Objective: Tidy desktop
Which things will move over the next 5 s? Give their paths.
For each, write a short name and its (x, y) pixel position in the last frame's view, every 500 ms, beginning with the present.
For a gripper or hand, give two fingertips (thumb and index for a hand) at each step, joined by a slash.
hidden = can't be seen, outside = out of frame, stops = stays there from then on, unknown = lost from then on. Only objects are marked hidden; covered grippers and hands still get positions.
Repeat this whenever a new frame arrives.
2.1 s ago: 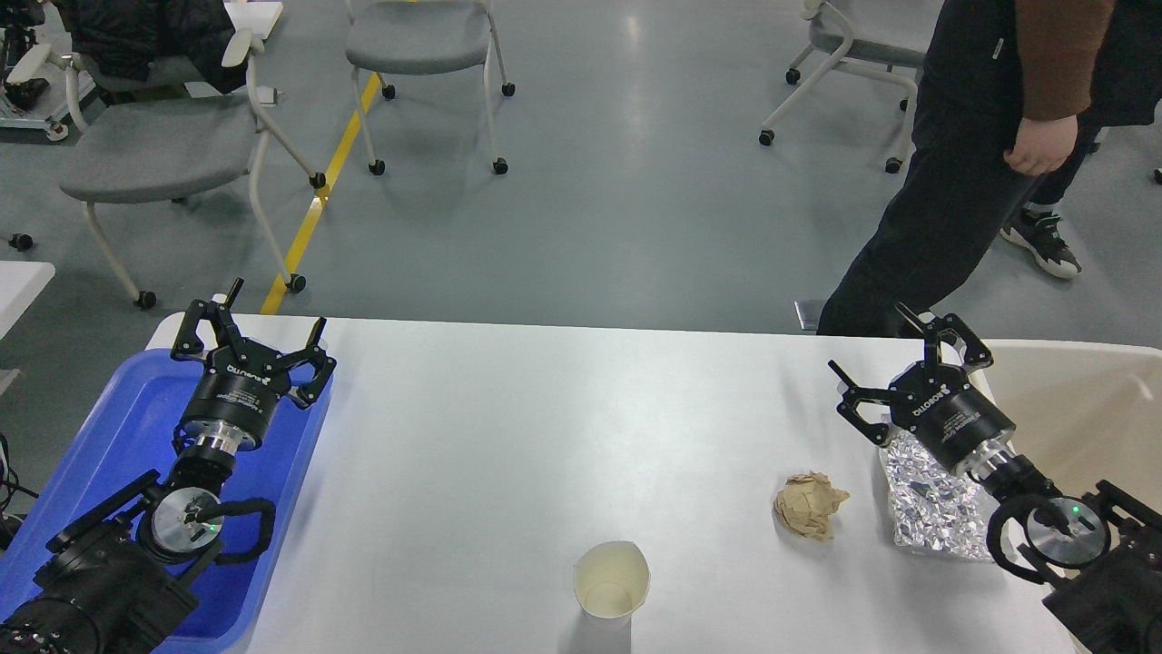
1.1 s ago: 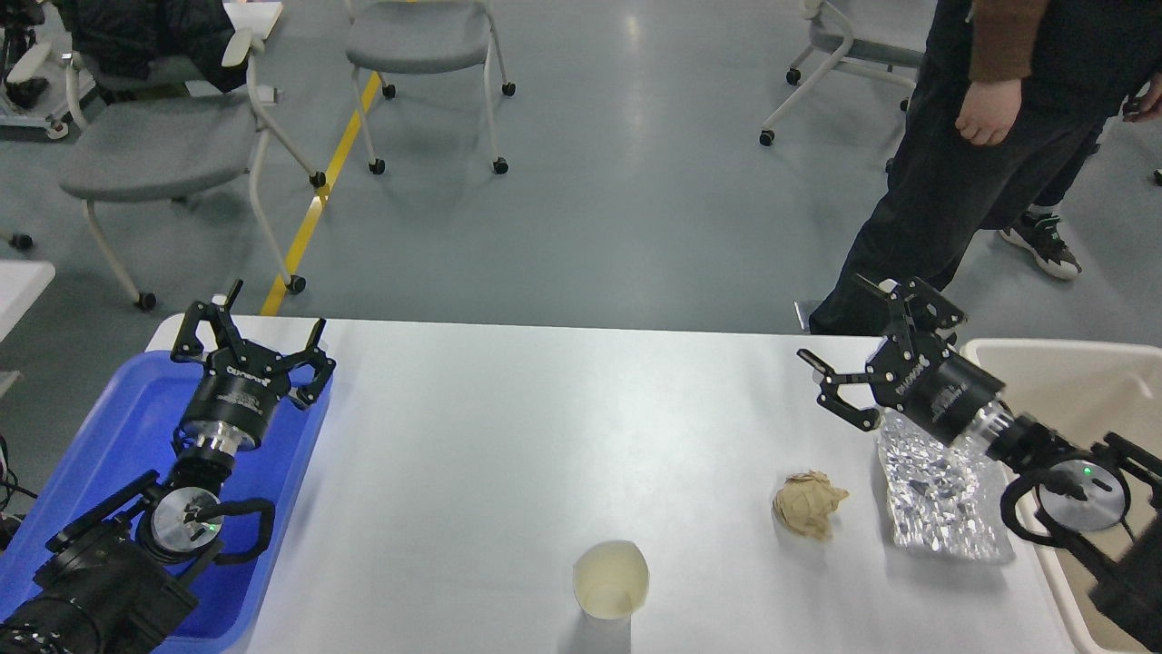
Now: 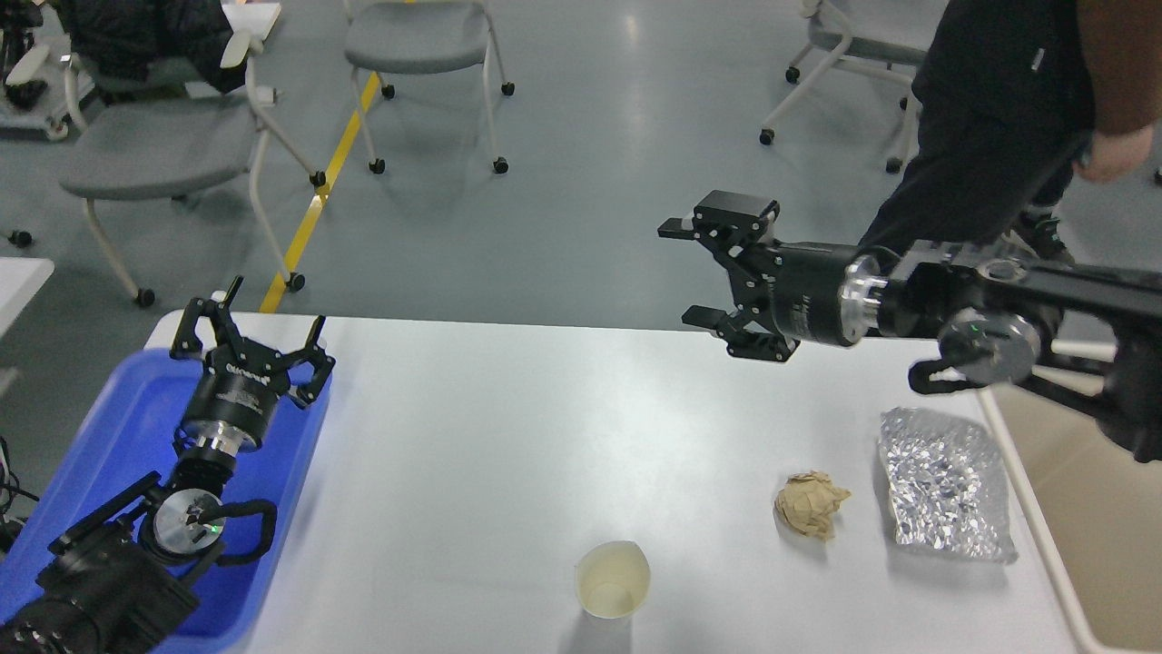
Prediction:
person's hand: (1077, 167)/(1093, 180) (1064, 160)/(1078, 177) (1053, 178)/(1069, 193) (1041, 180)/(1055, 196) (1050, 179)/(1062, 194) (1038, 176)/(1052, 191) (1027, 173)/(1041, 189) (1020, 171)/(1034, 187) (1015, 169)/(1031, 185) stops
robot's right gripper: (665, 205)/(683, 287) (538, 238)/(601, 301) (473, 382)/(563, 401) (542, 414)/(625, 419) (570, 452)/(651, 452) (616, 503)/(695, 504) (620, 539)/(698, 548) (600, 545)/(677, 562) (594, 552)/(668, 573) (587, 555)/(657, 579) (599, 564)/(638, 576)

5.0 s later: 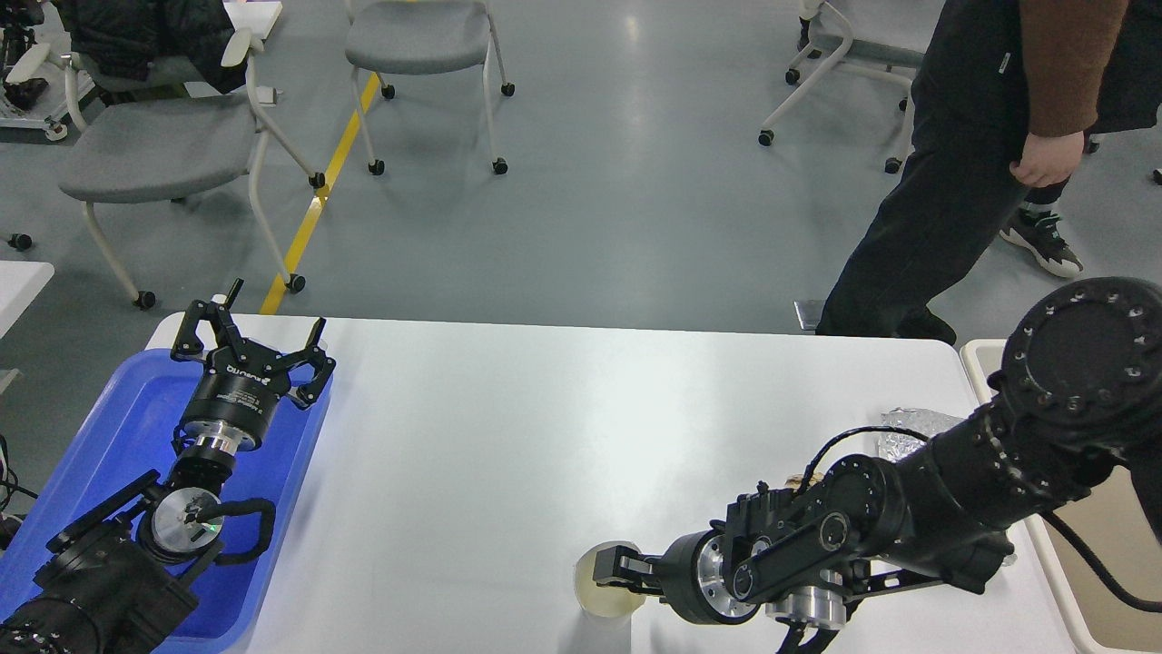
white paper cup: (610, 590) (624, 594) (607, 515) (731, 333) (957, 214) (1098, 258) (1131, 348) (1150, 441) (1153, 469) hidden hidden
person's hand: (1011, 167)/(1026, 184) (1008, 165)/(1022, 182) (1010, 165)/(1024, 182) (1009, 165)/(1023, 181) (1008, 162)/(1023, 178) (988, 150)/(1002, 167) (942, 128)/(953, 148) (1022, 118)/(1055, 133) outside outside (936, 134)/(948, 152)
robot's right gripper: (598, 564)/(640, 577) (636, 581)/(636, 581) (614, 522)/(614, 522) (701, 332)/(701, 332) (973, 200)/(973, 200) outside (1152, 384)/(1152, 384) outside outside outside/(1147, 531) (1136, 381)/(1075, 431)

